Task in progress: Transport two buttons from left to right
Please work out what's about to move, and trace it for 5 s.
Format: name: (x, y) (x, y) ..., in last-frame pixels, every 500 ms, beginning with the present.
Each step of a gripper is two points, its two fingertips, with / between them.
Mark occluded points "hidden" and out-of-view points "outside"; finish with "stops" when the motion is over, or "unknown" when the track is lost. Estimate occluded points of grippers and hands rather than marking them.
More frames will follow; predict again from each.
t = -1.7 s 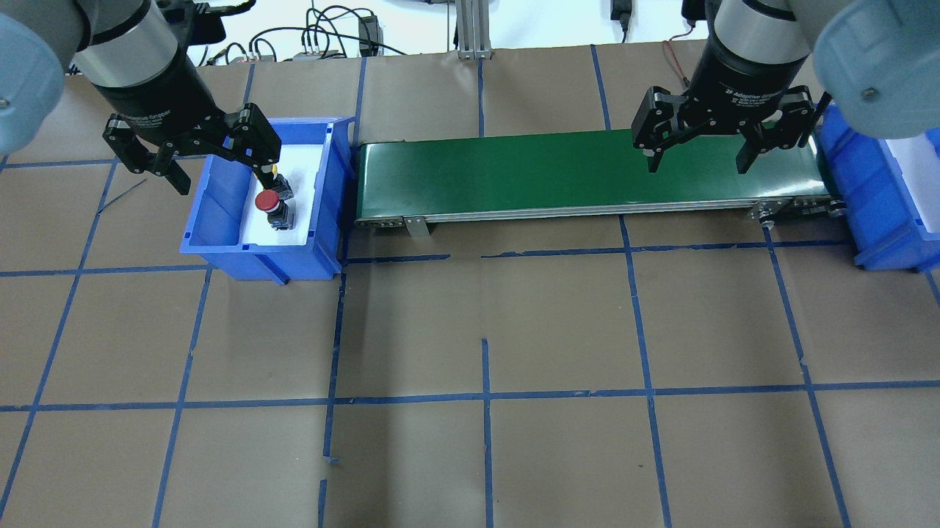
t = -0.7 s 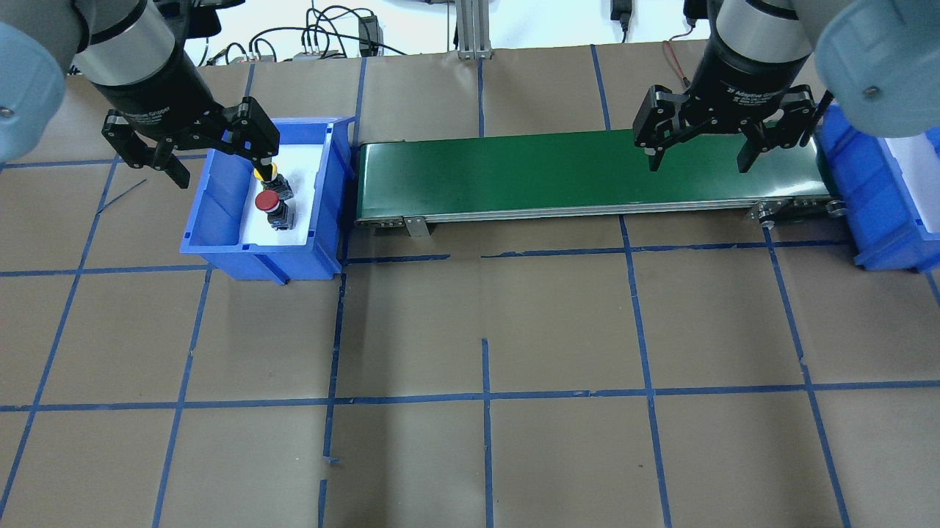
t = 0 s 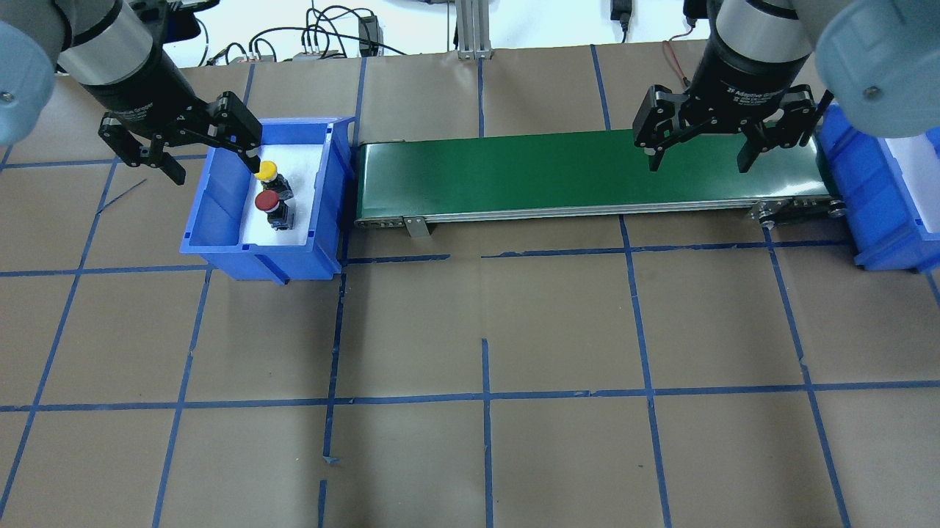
red push button: (273, 210) (273, 210) (273, 210) (273, 210) (273, 210) (270, 205) (260, 191) (280, 159) (344, 141) (368, 143) (373, 151)
robot's left gripper: (186, 179)/(254, 168) (207, 177)/(268, 169) (230, 192)/(285, 184) (240, 204)/(292, 196) (247, 211)/(292, 204) (259, 211)/(283, 207) (251, 194)/(273, 189) (265, 162)/(289, 158) (335, 140)/(358, 134) (366, 145)/(387, 140) (361, 156)/(382, 152)

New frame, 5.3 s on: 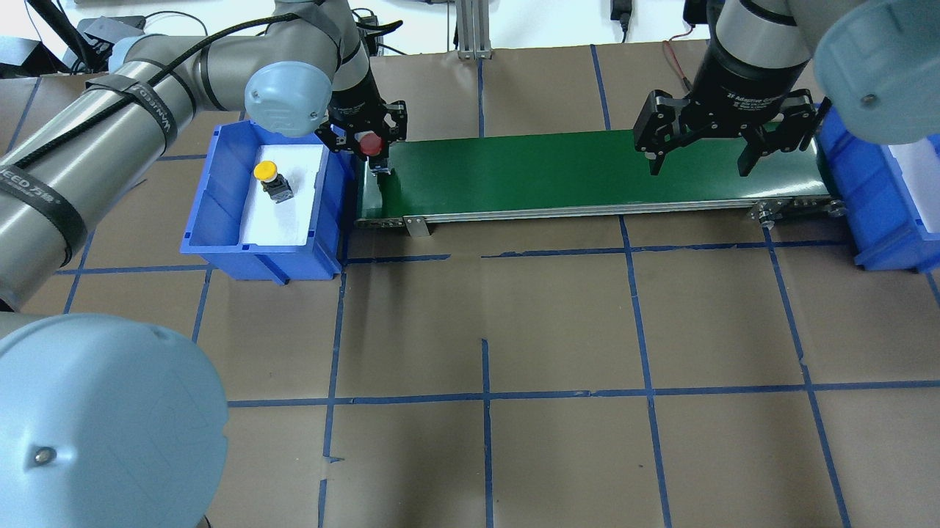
red push button: (374, 154) (389, 158) (397, 158) (405, 158) (412, 157) (420, 157) (427, 157) (434, 157) (441, 156) (448, 156) (455, 155)
yellow push button: (273, 182) (273, 182) (273, 182) (273, 182) (273, 182) (273, 182) (273, 182) (272, 177) (275, 159) (283, 136) (308, 132)
robot's left gripper: (364, 158)/(385, 154) (359, 156)/(403, 146) (334, 135)/(390, 122) (279, 137)/(336, 123) (245, 159)/(296, 143) (247, 182)/(296, 167) (247, 186)/(293, 173) (260, 184)/(283, 178) (254, 165)/(274, 160) (248, 151)/(270, 146) (318, 128)/(341, 126)
robot's right gripper: (657, 169)/(738, 170) (655, 169)/(736, 171) (655, 171)/(736, 172) (654, 171)/(735, 172) (654, 169)/(734, 168) (657, 167)/(738, 166) (657, 167)/(739, 166) (651, 158)/(731, 155) (643, 150)/(722, 147) stops

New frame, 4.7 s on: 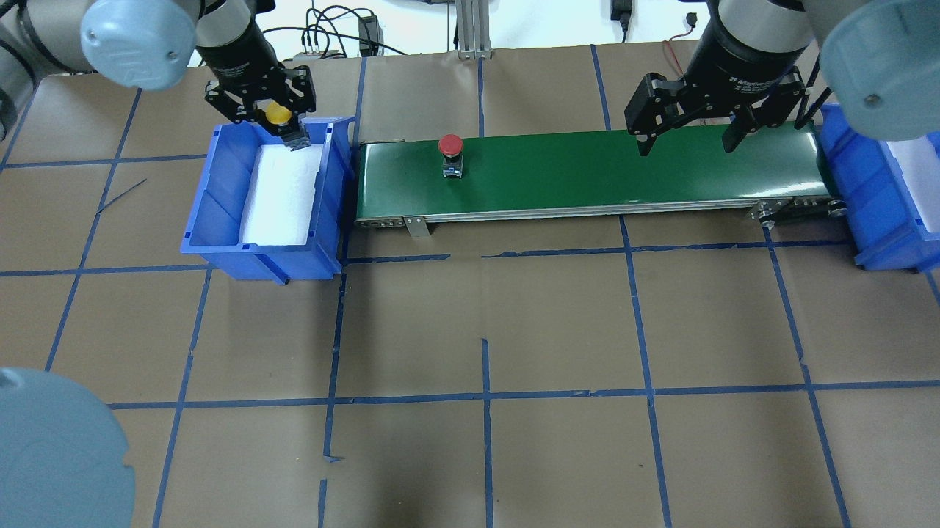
red push button: (451, 155) (458, 155) (465, 155) (472, 155) (479, 155) (487, 154) (494, 154) (501, 154) (508, 153) (517, 153) (524, 153)
yellow push button: (286, 126) (324, 136) (361, 147) (376, 153) (382, 157) (388, 161) (396, 161) (404, 160) (411, 160) (418, 160) (426, 160)
robot's left gripper: (274, 134)/(296, 130) (339, 132)/(361, 130) (359, 148)/(380, 146) (365, 160)/(385, 158) (359, 165)/(395, 161) (327, 144)/(384, 138) (251, 169)/(319, 162) (214, 203)/(288, 198) (200, 208)/(275, 201) (200, 196)/(272, 183) (195, 192)/(269, 183)
robot's right gripper: (645, 149)/(722, 146) (644, 151)/(721, 147) (642, 154)/(719, 148) (642, 156)/(718, 150) (629, 153)/(703, 151) (632, 153)/(706, 150) (646, 134)/(720, 129) (656, 124)/(731, 120) (658, 123)/(732, 119) (661, 127)/(733, 123) (659, 130)/(733, 127)

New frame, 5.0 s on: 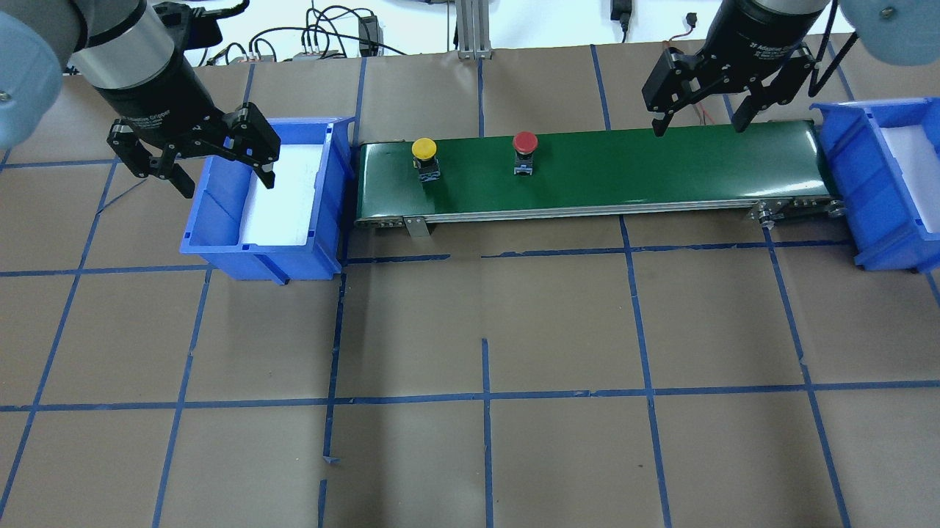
red push button: (524, 153) (533, 152) (541, 152) (549, 151) (557, 151) (565, 150) (573, 150) (580, 150) (587, 150) (595, 149) (603, 148)
yellow push button: (426, 160) (434, 159) (442, 159) (450, 158) (457, 158) (465, 158) (473, 157) (481, 157) (488, 157) (495, 156) (503, 155)
robot's right gripper: (659, 130)/(733, 127) (659, 133)/(733, 130) (661, 136)/(735, 133) (661, 138)/(735, 133) (660, 138)/(733, 133) (660, 140)/(733, 134) (660, 141)/(733, 135) (662, 139)/(735, 133) (664, 139)/(738, 132) (665, 138)/(738, 130) (696, 116)/(761, 99)

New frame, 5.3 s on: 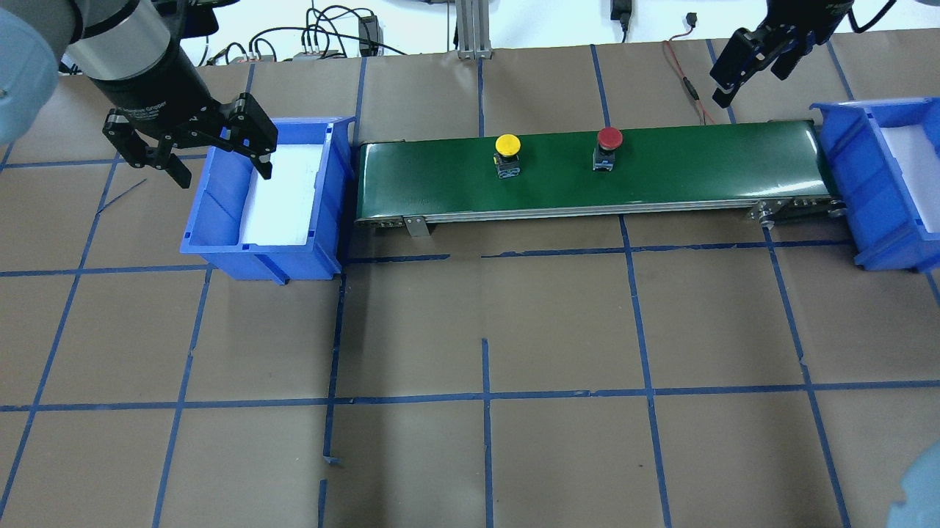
red push button: (607, 148) (615, 148) (623, 148) (632, 147) (640, 147) (648, 147) (657, 146) (664, 145) (672, 145) (681, 144) (691, 144)
yellow push button: (507, 155) (515, 155) (523, 154) (532, 154) (540, 154) (548, 154) (557, 153) (564, 153) (572, 152) (581, 152) (591, 151)
robot's right gripper: (722, 101)/(777, 75) (756, 104)/(786, 67) (760, 135)/(771, 94) (756, 155)/(757, 114) (743, 155)/(735, 112) (726, 168)/(719, 124) (723, 168)/(717, 124) (727, 167)/(720, 123) stops

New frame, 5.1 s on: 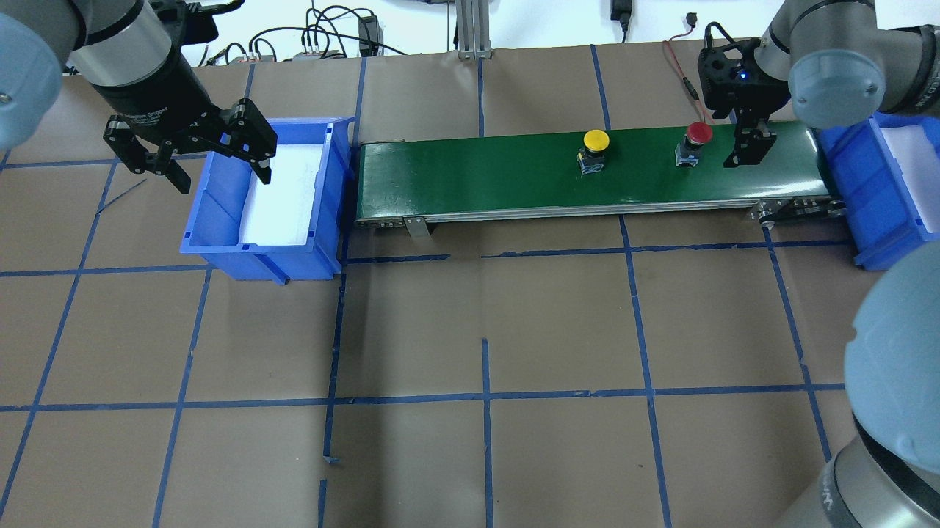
red push button: (693, 144) (702, 142) (711, 142) (718, 142) (740, 124) (823, 92) (913, 110) (936, 152) (932, 174) stops
yellow push button: (593, 151) (602, 151) (611, 150) (619, 150) (628, 149) (637, 148) (646, 148) (655, 148) (664, 147) (674, 146) (680, 145)
robot's right gripper: (730, 162)/(721, 117) (728, 159)/(719, 115) (726, 162)/(717, 118) (724, 164)/(715, 124) (726, 152)/(721, 132) (807, 104)/(801, 82) (938, 122)/(929, 99) outside/(939, 141) outside/(930, 162) outside outside/(921, 79)

